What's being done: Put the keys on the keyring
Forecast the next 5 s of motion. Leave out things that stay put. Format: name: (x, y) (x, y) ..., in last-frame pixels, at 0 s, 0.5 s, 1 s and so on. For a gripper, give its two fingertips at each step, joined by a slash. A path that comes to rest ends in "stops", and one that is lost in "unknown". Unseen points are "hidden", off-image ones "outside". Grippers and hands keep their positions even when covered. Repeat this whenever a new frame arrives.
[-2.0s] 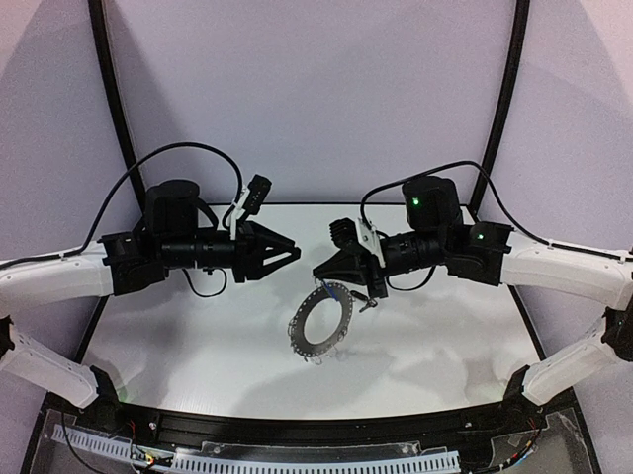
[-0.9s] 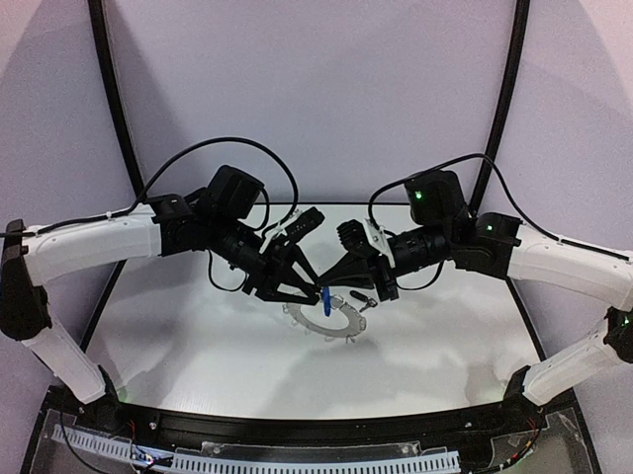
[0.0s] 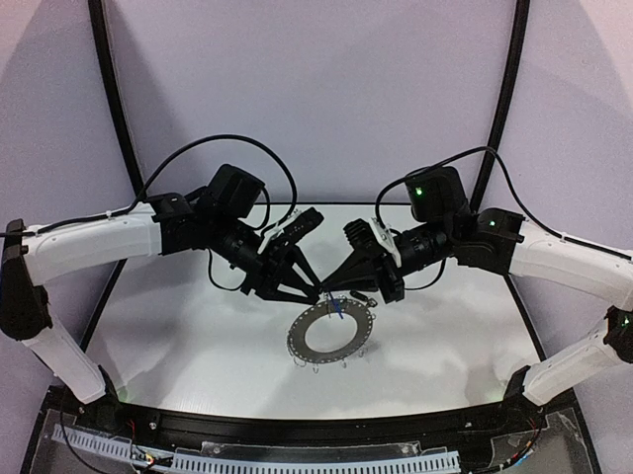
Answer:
metal disc with keyrings: (330, 331) (319, 315) (324, 320) (326, 322) (319, 305) (312, 292) (297, 275) (298, 269) (287, 259) (298, 272) (297, 298)
key with blue tag: (335, 305) (326, 305) (330, 303) (336, 300) (335, 293) (320, 274) (310, 258) (305, 249) (297, 243) (301, 250) (304, 277)
left gripper: (321, 286)/(318, 298) (322, 284)/(320, 296) (324, 285)/(323, 295) (324, 287)/(323, 291) (321, 278)/(321, 281) (315, 251)/(315, 254) (302, 238)/(302, 241) (294, 228)/(294, 231) (288, 220)/(289, 223) (269, 221)/(271, 224) (275, 252)/(284, 269)
right gripper: (320, 284)/(322, 288) (319, 283)/(321, 287) (319, 282)/(321, 286) (319, 280)/(321, 284) (325, 275)/(327, 279) (311, 256)/(312, 259) (301, 243)/(302, 246) (299, 231)/(300, 234) (293, 224)/(294, 227) (290, 229)/(292, 233) (294, 253)/(296, 257)

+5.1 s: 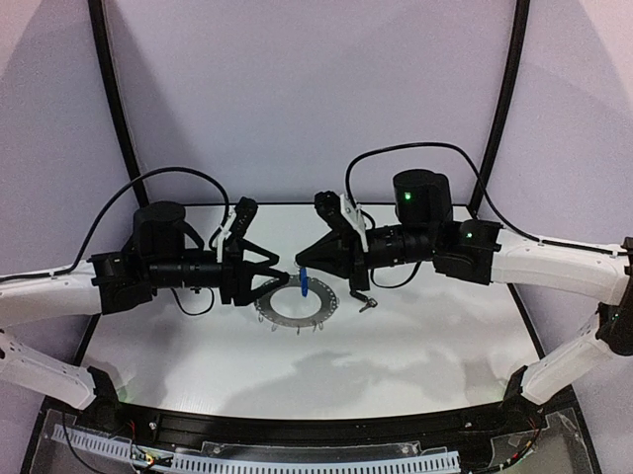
metal disc with keyrings: (296, 301) (317, 317) (319, 319) (308, 320) (308, 318) (313, 311) (316, 304) (310, 292) (302, 284) (293, 282) (280, 283)
key with blue tag: (304, 281) (309, 295) (312, 297) (316, 300) (315, 300) (316, 294) (316, 287) (313, 277) (308, 269) (300, 268) (288, 268)
left gripper: (279, 259)/(289, 277) (304, 266)/(306, 288) (306, 280)/(308, 300) (307, 281)/(309, 298) (309, 276)/(309, 291) (308, 273)/(308, 282) (306, 269)/(306, 273) (302, 258)/(302, 262) (296, 250)/(296, 253) (292, 247)/(292, 250) (282, 248)/(282, 251)
right gripper: (295, 258)/(297, 262) (301, 271)/(303, 275) (303, 273)/(305, 277) (304, 277)/(306, 281) (306, 278)/(308, 282) (306, 273)/(308, 277) (306, 268)/(308, 272) (305, 261)/(306, 264) (300, 255)/(301, 258) (292, 253)/(293, 256) (280, 254)/(281, 257)

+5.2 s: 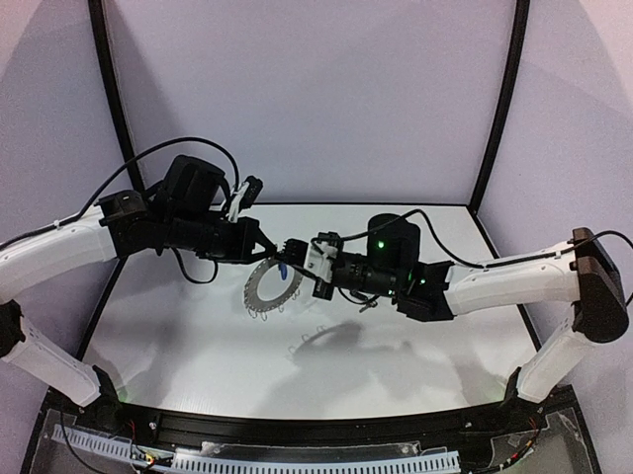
metal disc with keyrings: (274, 283) (267, 282) (276, 296) (295, 304) (314, 298) (317, 309) (318, 321) (313, 331) (306, 332) (316, 330) (298, 320)
key with blue tag: (283, 268) hidden hidden hidden (310, 286) (313, 290) (317, 295) (318, 297) (316, 293) (318, 292) (320, 300)
left gripper: (277, 248)/(277, 251) (267, 249)/(267, 252) (270, 236)/(271, 240) (273, 233)/(278, 240) (271, 242)/(283, 256) (284, 255)/(292, 271) (299, 267)/(300, 287) (310, 278)/(308, 298) (309, 282)/(311, 292) (310, 286)/(310, 290) (300, 277)/(299, 280)
right gripper: (275, 255)/(276, 258) (265, 259)/(266, 262) (270, 277)/(271, 280) (284, 281)/(285, 285) (300, 268)/(302, 271) (302, 272)/(304, 276) (303, 278)/(305, 282) (304, 280)/(306, 284) (307, 277)/(309, 281) (311, 280)/(313, 284) (308, 284)/(310, 288)

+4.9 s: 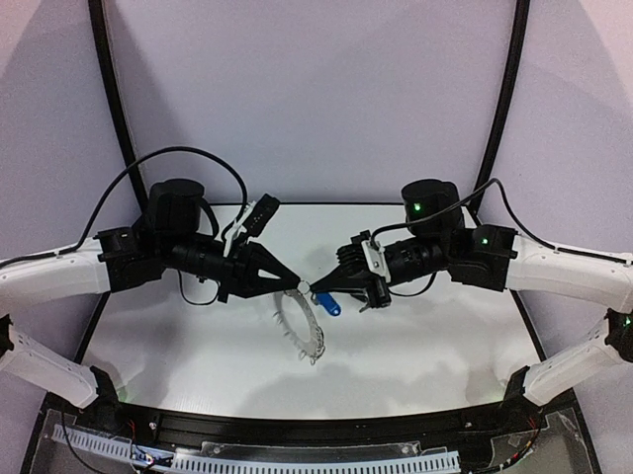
metal disc with keyrings: (299, 322) (294, 312) (285, 305) (289, 300) (276, 302) (277, 297) (297, 283) stops
key with blue tag: (325, 301) (307, 294) (303, 289) (302, 282) (284, 285) (278, 297) (302, 287) (310, 287) stops
left gripper: (301, 280)/(300, 283) (298, 265)/(298, 268) (300, 257)/(300, 260) (296, 256)/(296, 259) (279, 264)/(279, 267) (267, 292)/(267, 295) (303, 283)/(304, 288) (284, 272)/(293, 285) (232, 234)/(242, 248) (231, 240)/(241, 256) (234, 243)/(243, 259)
right gripper: (310, 286)/(312, 290) (305, 275)/(307, 283) (304, 265)/(308, 295) (313, 254)/(320, 288) (329, 249)/(343, 259) (352, 235)/(361, 249) (365, 238)/(372, 249) (379, 236)/(384, 248) (343, 238)/(338, 256) (317, 235)/(312, 253) (306, 237)/(301, 254)

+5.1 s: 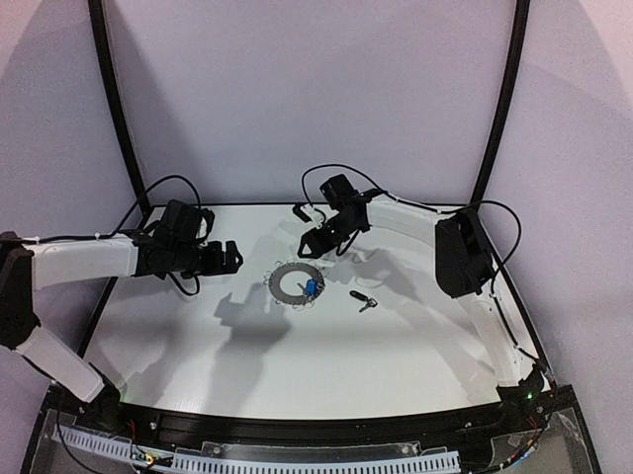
metal disc with keyrings: (297, 283) (297, 283) (294, 282) (285, 263) (280, 261) (281, 270) (287, 276) (291, 272) (297, 268) (304, 271) (305, 276)
key with blue tag: (310, 287) (310, 287) (306, 287) (280, 277) (271, 302) (286, 327) (303, 326) (304, 322) (303, 323) (308, 327) (315, 328)
left gripper: (234, 243)/(243, 260) (236, 245)/(245, 262) (236, 245)/(245, 262) (238, 242)/(250, 260) (253, 237)/(262, 248) (266, 235)/(272, 242) (274, 242)/(279, 249) (279, 252)/(285, 258) (283, 252)/(294, 262) (278, 253)/(296, 267) (259, 269)/(278, 280)
right gripper: (304, 237)/(299, 254) (309, 244)/(306, 259) (308, 258)/(307, 262) (307, 250)/(307, 254) (292, 238)/(293, 242) (282, 239)/(284, 243) (281, 242)/(283, 246) (287, 235)/(289, 239) (296, 233)/(298, 236) (302, 238)/(304, 242) (305, 243)/(307, 247)

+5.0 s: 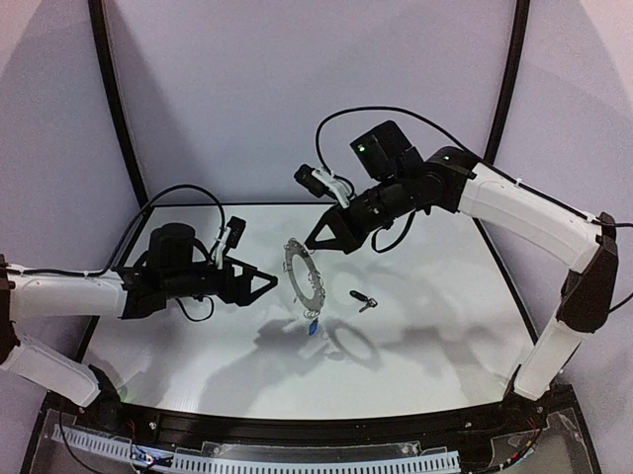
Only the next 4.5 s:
metal disc with keyrings: (305, 276) (303, 274) (302, 271) (295, 253) (288, 242) (285, 243) (290, 247) (291, 247) (288, 244) (287, 242)
key with blue tag: (314, 327) (319, 332) (310, 330) (308, 317) (298, 311) (293, 309) (294, 316) (293, 318) (288, 317) (285, 316)
left gripper: (257, 269)/(278, 280) (272, 274)/(281, 284) (278, 282)/(286, 292) (278, 275)/(284, 290) (276, 268)/(281, 282) (275, 269)/(277, 274) (262, 261)/(266, 274) (261, 258)/(266, 276) (272, 259)/(275, 278) (278, 260)/(280, 279)
right gripper: (305, 243)/(307, 247) (304, 239)/(306, 243) (304, 233)/(306, 237) (298, 211)/(300, 215) (294, 196)/(296, 201) (290, 196)/(292, 201) (296, 202)/(298, 207) (298, 202)/(300, 207) (296, 198)/(298, 203) (295, 196)/(297, 200)

